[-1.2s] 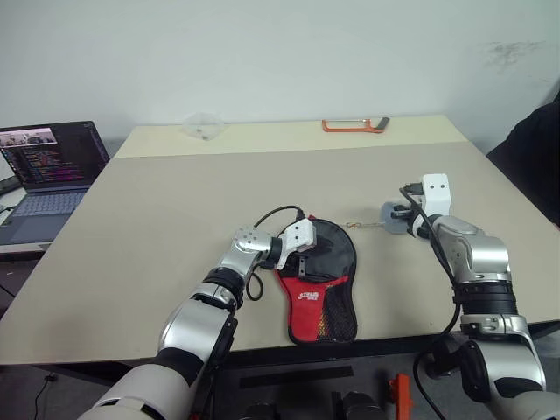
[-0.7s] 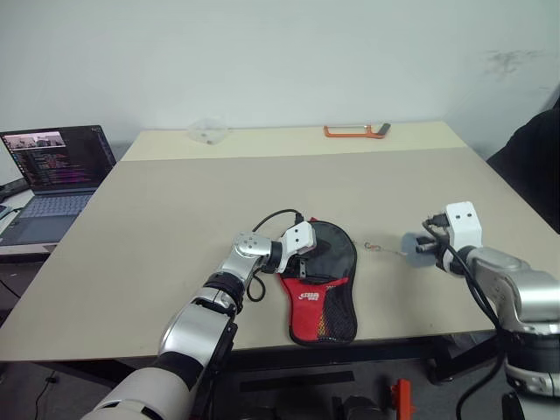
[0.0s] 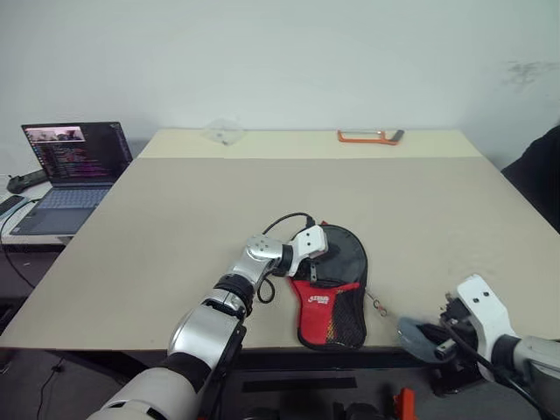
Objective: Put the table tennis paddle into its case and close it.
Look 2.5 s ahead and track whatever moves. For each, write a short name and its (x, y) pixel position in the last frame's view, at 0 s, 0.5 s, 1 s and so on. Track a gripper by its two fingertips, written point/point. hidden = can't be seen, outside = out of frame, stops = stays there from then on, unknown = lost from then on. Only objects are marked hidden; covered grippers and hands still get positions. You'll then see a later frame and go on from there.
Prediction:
gray plush zipper keychain: (420, 338) (420, 393) (413, 396) hidden (353, 404) hidden
red and black paddle case: (330, 284) (339, 290) (340, 290) (342, 291) (337, 289) (331, 286)
left gripper: (347, 282)/(345, 285) (355, 287)/(353, 291) (357, 287)/(355, 291) (358, 288)/(356, 291) (325, 255)/(329, 269) (280, 209)/(293, 239)
right gripper: (420, 325)/(417, 328) (420, 383)/(414, 387) (409, 387)/(403, 391) (407, 333)/(378, 361) (396, 238)/(369, 256) (385, 228)/(361, 244)

